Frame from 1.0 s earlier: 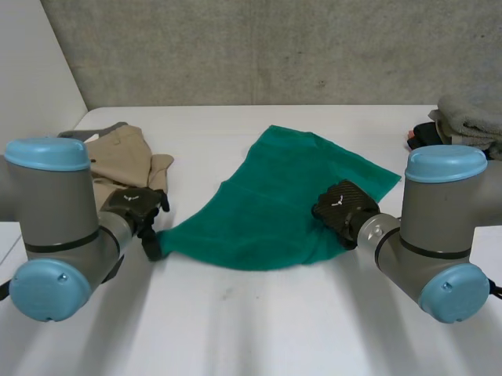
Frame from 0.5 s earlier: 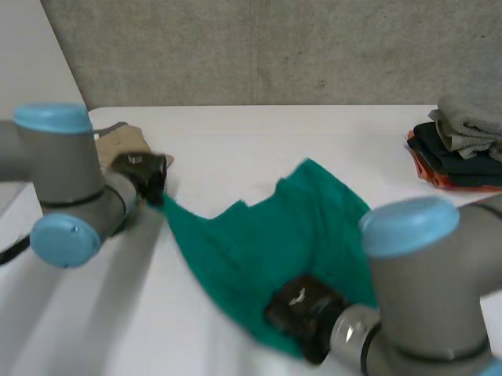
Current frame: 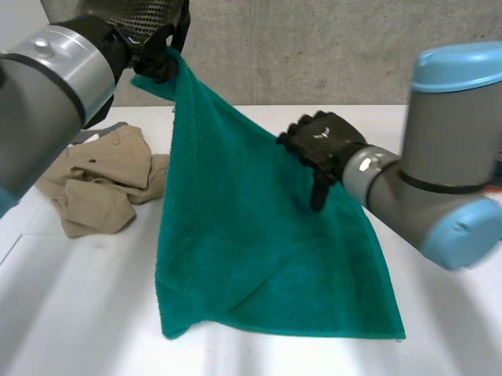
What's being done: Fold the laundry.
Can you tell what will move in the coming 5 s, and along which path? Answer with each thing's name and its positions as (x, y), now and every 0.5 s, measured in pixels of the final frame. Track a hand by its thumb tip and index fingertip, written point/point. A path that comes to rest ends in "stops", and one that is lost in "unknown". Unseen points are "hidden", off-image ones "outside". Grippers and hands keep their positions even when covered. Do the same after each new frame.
green towel: (263, 227) (247, 117) (294, 157) (286, 194) (287, 194) (289, 195) (289, 197) (290, 197) (290, 198) (289, 205) (294, 215)
left robot hand: (166, 75)/(174, 54) (128, 16)/(141, 4) (178, 168)/(191, 146) (168, 236)/(189, 179) (173, 250)/(192, 205) (166, 225)/(177, 201) (157, 216)/(168, 199) (161, 201)/(172, 184) (154, 207)/(166, 190) (138, 236)/(155, 216) (150, 213)/(165, 197)
right robot hand: (316, 208)/(278, 142) (351, 63)/(344, 35) (390, 192)/(371, 168) (396, 229)/(365, 183) (402, 217)/(363, 187) (407, 211)/(375, 188) (419, 229)/(384, 196) (383, 228)/(348, 198) (399, 231)/(366, 207) (447, 250)/(414, 226) (456, 234)/(427, 214)

